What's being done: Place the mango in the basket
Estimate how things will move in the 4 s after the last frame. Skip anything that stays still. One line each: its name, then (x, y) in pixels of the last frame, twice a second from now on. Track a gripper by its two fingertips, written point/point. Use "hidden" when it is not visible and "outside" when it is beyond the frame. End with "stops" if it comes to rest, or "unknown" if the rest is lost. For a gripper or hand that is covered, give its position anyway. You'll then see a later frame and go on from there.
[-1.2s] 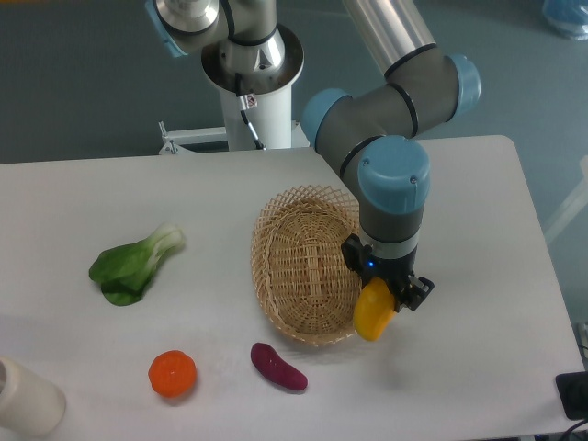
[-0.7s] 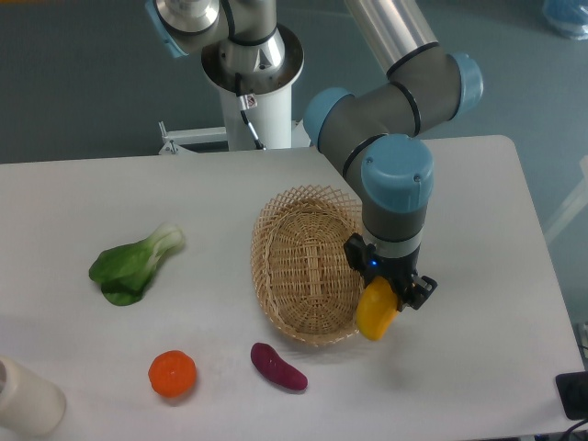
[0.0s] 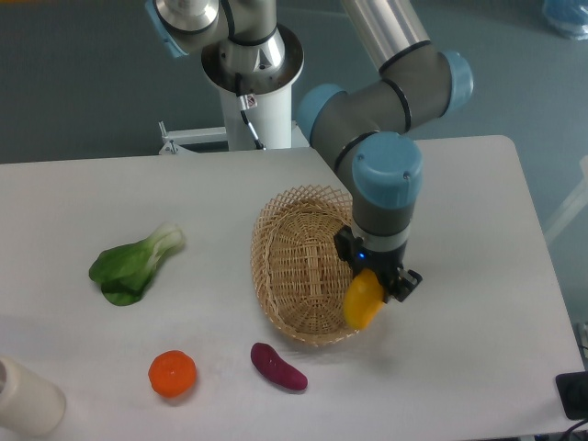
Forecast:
yellow mango: (368, 294) (341, 273) (320, 251) (307, 231) stops
gripper: (385, 298)/(362, 282) (351, 274)/(333, 257) (323, 249)/(310, 230) (313, 238)/(300, 215) (316, 245)/(293, 208) (362, 269)/(330, 233) (410, 293)/(370, 257) (442, 305)/(399, 270) (458, 308)/(414, 273)

